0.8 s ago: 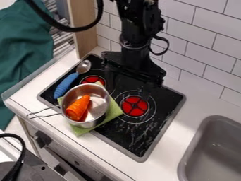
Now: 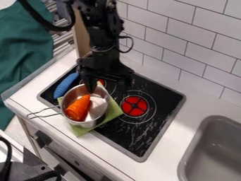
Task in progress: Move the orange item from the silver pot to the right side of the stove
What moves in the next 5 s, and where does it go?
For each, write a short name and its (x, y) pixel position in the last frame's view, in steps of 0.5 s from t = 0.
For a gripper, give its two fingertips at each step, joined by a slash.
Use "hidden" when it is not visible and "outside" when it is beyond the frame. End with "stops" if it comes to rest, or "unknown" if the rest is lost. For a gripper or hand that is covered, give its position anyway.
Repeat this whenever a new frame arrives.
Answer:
orange toy carrot: (78, 108) (78, 108) (78, 107) (79, 108) (85, 105) (103, 95) (131, 88) (151, 98) (157, 105) (160, 106) (166, 106)
black robot gripper: (91, 92)/(121, 96) (82, 98)/(111, 101) (74, 104)/(100, 106) (71, 108)/(95, 111) (77, 105)/(98, 110) (96, 91)/(114, 97) (125, 85)/(143, 89) (145, 94)/(164, 99) (152, 101)/(169, 108) (155, 101)/(171, 110) (161, 101)/(176, 110)

